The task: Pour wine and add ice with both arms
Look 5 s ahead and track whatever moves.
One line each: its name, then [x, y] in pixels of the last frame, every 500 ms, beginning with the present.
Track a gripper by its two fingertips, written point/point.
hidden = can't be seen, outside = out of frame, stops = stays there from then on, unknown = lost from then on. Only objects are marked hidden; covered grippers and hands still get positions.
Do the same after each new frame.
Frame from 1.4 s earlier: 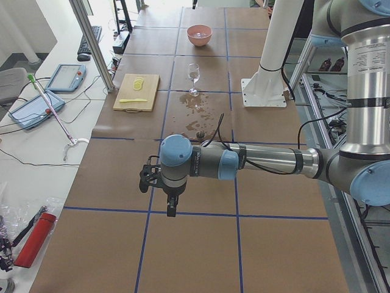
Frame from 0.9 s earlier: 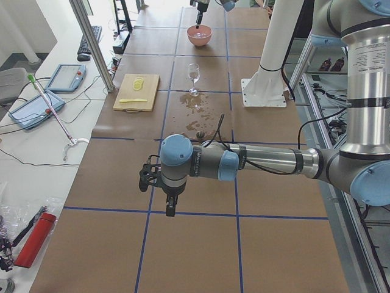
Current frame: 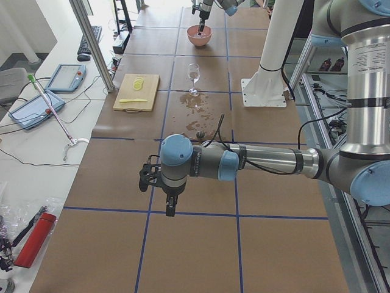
clear ice cube: [199, 35] [199, 35] [199, 35] [199, 35] [199, 35] [199, 35] [199, 35] [198, 34] [194, 30] [190, 27] [191, 36]
robot's right gripper: [200, 35]/[200, 31] [201, 36]/[201, 32] [201, 36]/[201, 33] [200, 36]/[200, 33] [200, 36]/[200, 33] [200, 36]/[199, 33] [199, 36]/[199, 33] [199, 35]/[199, 33] [198, 27]/[197, 26] [190, 27]/[190, 26] [186, 32]/[186, 30]

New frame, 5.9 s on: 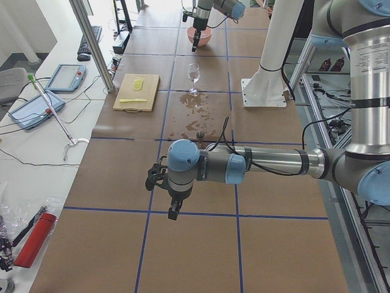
clear ice cube: [193, 51] [193, 56] [193, 61] [193, 67] [194, 73] [194, 77] stops
robot's right gripper: [193, 50]/[194, 49] [192, 62]/[192, 60] [193, 65]/[193, 62] [193, 65]/[193, 62] [192, 66]/[194, 57] [188, 53]/[189, 45] [182, 34]/[181, 27] [185, 21]/[181, 14] [192, 12]/[188, 6] [202, 9]/[200, 3] [204, 8]/[202, 3]

